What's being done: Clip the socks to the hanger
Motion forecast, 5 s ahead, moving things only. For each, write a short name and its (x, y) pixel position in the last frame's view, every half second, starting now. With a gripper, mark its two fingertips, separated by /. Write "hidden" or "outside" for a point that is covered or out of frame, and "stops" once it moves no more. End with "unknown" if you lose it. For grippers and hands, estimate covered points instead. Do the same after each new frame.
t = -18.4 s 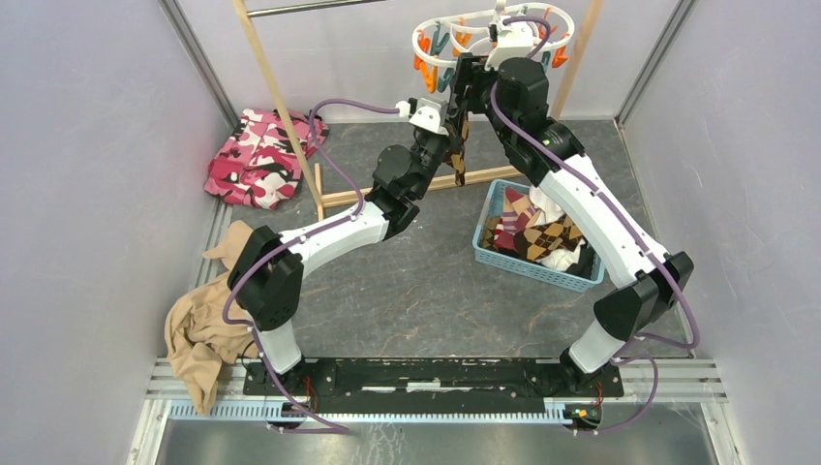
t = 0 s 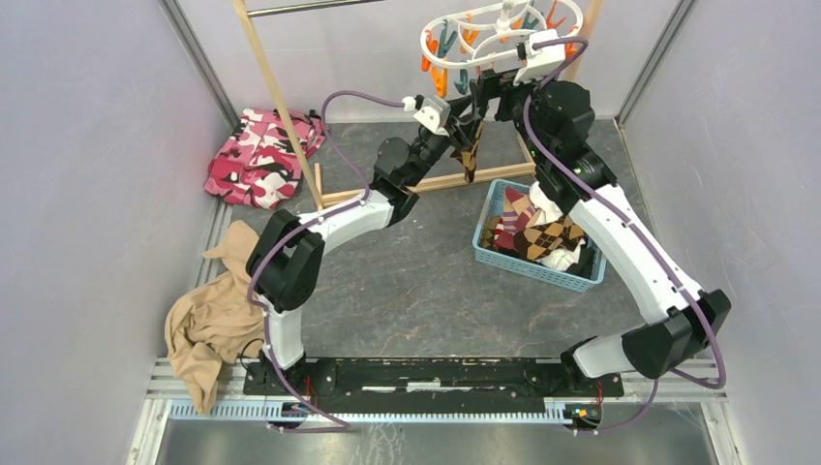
brown argyle sock: (471, 141) (476, 135) (478, 130) (477, 133) (478, 131) (480, 127) (479, 128) (477, 128) (475, 127) (474, 123) (473, 121)
brown argyle sock: (549, 238) (549, 238) (549, 238) (549, 238) (549, 238) (549, 238) (551, 219) (554, 199) (500, 199) (445, 212) (429, 213)
robot's left gripper: (475, 96)/(487, 104) (443, 111)/(469, 131) (391, 149)/(418, 170) (389, 169)/(416, 185) (393, 175)/(418, 192) (395, 173)/(421, 189) (397, 169)/(422, 185) (409, 160)/(430, 177) (418, 162)/(430, 193) (418, 176)/(425, 203) (422, 190)/(422, 190)
robot's right gripper: (474, 80)/(518, 69) (499, 112)/(543, 99) (533, 167)/(571, 167) (554, 195)/(586, 206) (564, 204)/(586, 218) (566, 208)/(581, 217) (580, 197)/(582, 198) (571, 159)/(573, 160) (470, 163)/(471, 162) (430, 189)/(431, 187) (429, 195)/(429, 191)

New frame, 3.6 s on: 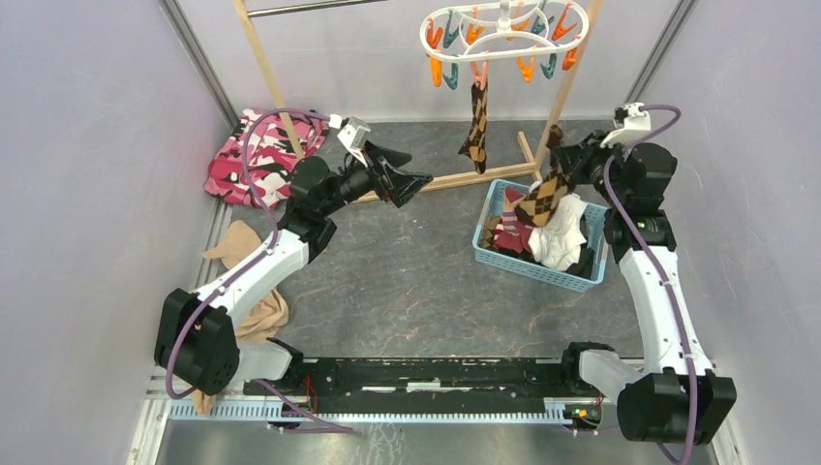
brown argyle sock: (545, 189) (490, 202) (434, 214) (428, 212) (423, 211) (428, 211) (426, 210) (424, 211) (421, 213) stops
robot's left gripper: (412, 156)/(431, 175) (417, 163)/(429, 197) (418, 177)/(425, 203) (421, 189)/(421, 189) (412, 176)/(412, 176) (414, 167)/(414, 167) (415, 176)/(415, 176) (416, 175)/(416, 175) (417, 172)/(417, 172) (399, 167)/(411, 167) (392, 176)/(408, 213)
robot's right gripper: (555, 148)/(557, 148) (453, 175)/(454, 174) (429, 191)/(429, 188) (428, 197)/(430, 189) (433, 197)/(441, 170) (430, 194)/(444, 166) (437, 189)/(454, 163) (427, 191)/(439, 172) (423, 189)/(423, 189) (422, 192)/(422, 192) (426, 184)/(426, 184)

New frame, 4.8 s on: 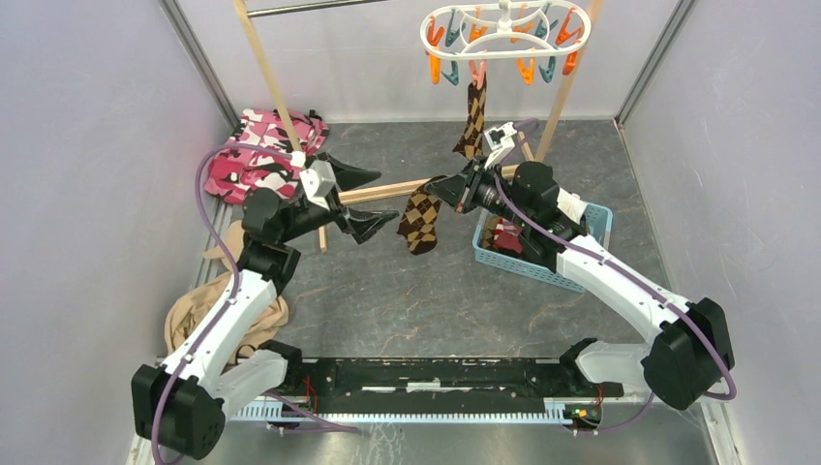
brown argyle sock: (419, 217) (419, 216) (419, 215) (419, 213) (428, 217) (426, 205) (426, 204) (424, 203) (422, 201) (420, 199) (418, 195)
robot's left gripper: (381, 175)/(397, 209) (412, 180)/(424, 205) (421, 187)/(421, 187) (412, 188)/(412, 188) (420, 188)/(420, 188) (421, 185)/(421, 185) (413, 161)/(416, 184) (411, 159)/(414, 174) (409, 159)/(412, 174) (409, 150)/(411, 166) (413, 147)/(414, 158)
robot's right gripper: (427, 186)/(427, 186) (425, 183)/(425, 183) (423, 184)/(426, 184) (462, 162)/(482, 137) (441, 187)/(451, 155) (433, 172)/(434, 172) (433, 170)/(433, 170) (433, 170)/(433, 170) (433, 163)/(433, 163) stops

